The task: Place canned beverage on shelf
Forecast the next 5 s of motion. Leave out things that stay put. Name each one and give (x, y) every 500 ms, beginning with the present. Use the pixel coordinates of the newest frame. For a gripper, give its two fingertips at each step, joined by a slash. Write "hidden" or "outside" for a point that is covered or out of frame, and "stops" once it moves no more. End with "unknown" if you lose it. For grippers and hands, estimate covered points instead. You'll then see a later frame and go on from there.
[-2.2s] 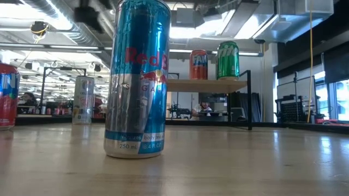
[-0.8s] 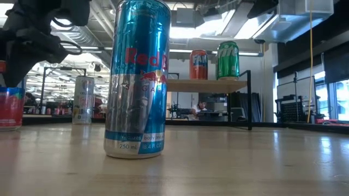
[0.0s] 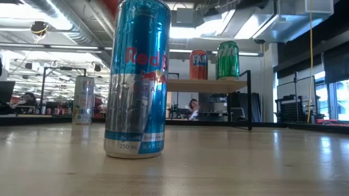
red Fanta can: (113, 0) hidden hidden hidden (194, 1) (195, 13) (199, 32) (202, 52) (203, 60) stops
robot's left gripper: (108, 6)/outside outside outside outside outside (198, 19)/(207, 7) (206, 47)/(213, 40) (205, 55)/(211, 50) (204, 55)/(211, 50) (196, 25)/(203, 15) outside
robot's right gripper: outside/(237, 10) outside outside outside outside outside outside outside outside outside outside

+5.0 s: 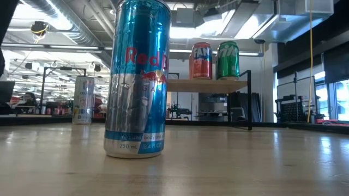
blue and silver Red Bull can: (139, 78) (139, 78) (139, 78) (139, 78) (139, 78) (139, 78) (139, 78) (139, 78) (140, 74) (145, 66) (158, 47)
robot's left gripper: outside outside outside outside outside (105, 10)/outside (139, 20)/outside (142, 47)/(157, 3) (146, 69)/(162, 38) (163, 39)/(174, 14) (176, 14)/(181, 1)
robot's right gripper: outside outside outside outside outside outside outside outside outside outside outside/(263, 12)

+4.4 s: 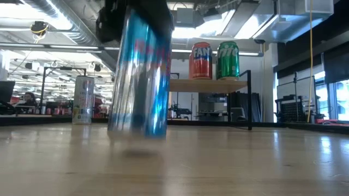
blue and silver Red Bull can: (142, 70) (156, 51) (168, 40) (174, 56) (175, 59) (176, 61) stops
blue and silver Red Bull can: hidden hidden hidden hidden hidden hidden hidden hidden (344, 81) (340, 86) (334, 96)
robot's left gripper: (155, 59)/(166, 39) (177, 12)/outside (171, 33)/(174, 26) (177, 54)/(180, 49) (180, 61)/(182, 55) (180, 47)/(183, 41) (176, 26)/(178, 16) (180, 24)/(182, 15) (182, 21)/(185, 9) (196, 8)/outside (178, 15)/outside
robot's right gripper: outside outside/(269, 4) (256, 16)/(257, 31) (258, 35)/(260, 49) (258, 35)/(260, 49) (259, 34)/(261, 49) (331, 34)/(341, 50) outside outside (331, 47)/(326, 59) outside/(334, 82)

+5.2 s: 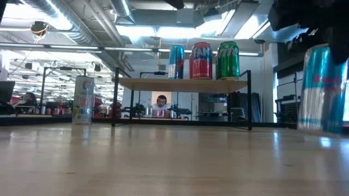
blue and silver Red Bull can: (323, 91) (325, 97) (325, 97) (325, 97) (325, 97) (301, 86) (213, 30) (183, 26) (175, 42) (175, 55) (176, 59)
robot's left gripper: (182, 10)/outside (213, 1)/outside (278, 19)/outside (303, 58)/(343, 36) (310, 82)/outside (306, 71)/(327, 63) (214, 12)/(220, 5) (187, 22)/(188, 16) (177, 35)/(178, 29) (176, 48)/(178, 44) (177, 52)/(181, 44)
robot's right gripper: (338, 65)/(320, 76) outside/(326, 58) outside/(332, 11) outside/(345, 22) outside outside/(348, 28) outside/(315, 29) (259, 22)/(265, 42) (248, 37)/(256, 52) (245, 44)/(253, 59) (245, 44)/(253, 59)

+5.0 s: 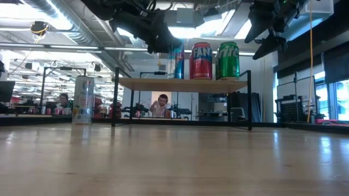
white Celsius can: (83, 101) (83, 101) (83, 101) (83, 101) (83, 101) (84, 94) (85, 83) (100, 43) (130, 10) (164, 4) (165, 4)
robot's left gripper: (177, 52)/(181, 44) (162, 33)/(166, 24) (108, 54)/(119, 51) (84, 71)/(99, 71) (79, 78)/(94, 80) (75, 91)/(89, 92) (83, 80)/(93, 79) (89, 38)/(96, 32) outside outside outside
robot's right gripper: (245, 44)/(253, 59) (245, 43)/(253, 59) (245, 43)/(253, 59) (246, 42)/(252, 58) (247, 41)/(253, 58) (247, 41)/(252, 58) (245, 40)/(250, 56) (227, 24)/(230, 43) (205, 11)/(206, 21) (183, 3)/(183, 3) (177, 8)/(177, 9)

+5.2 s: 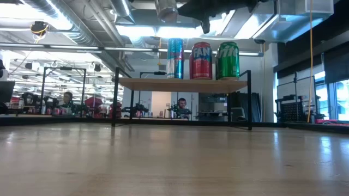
white Celsius can: (165, 4) (151, 22) (150, 42) (152, 58) stops
robot's left gripper: outside (146, 12)/(150, 5) (154, 41)/(158, 37) (150, 54)/(155, 49) (152, 48)/(158, 43) (148, 16)/(154, 9) (135, 6)/outside outside outside outside outside
robot's right gripper: (177, 11)/(177, 11) outside/(189, 0) (194, 8)/(194, 9) (194, 8)/(194, 9) (195, 11)/(195, 11) (195, 11)/(195, 11) (215, 11)/(215, 11) outside outside outside outside

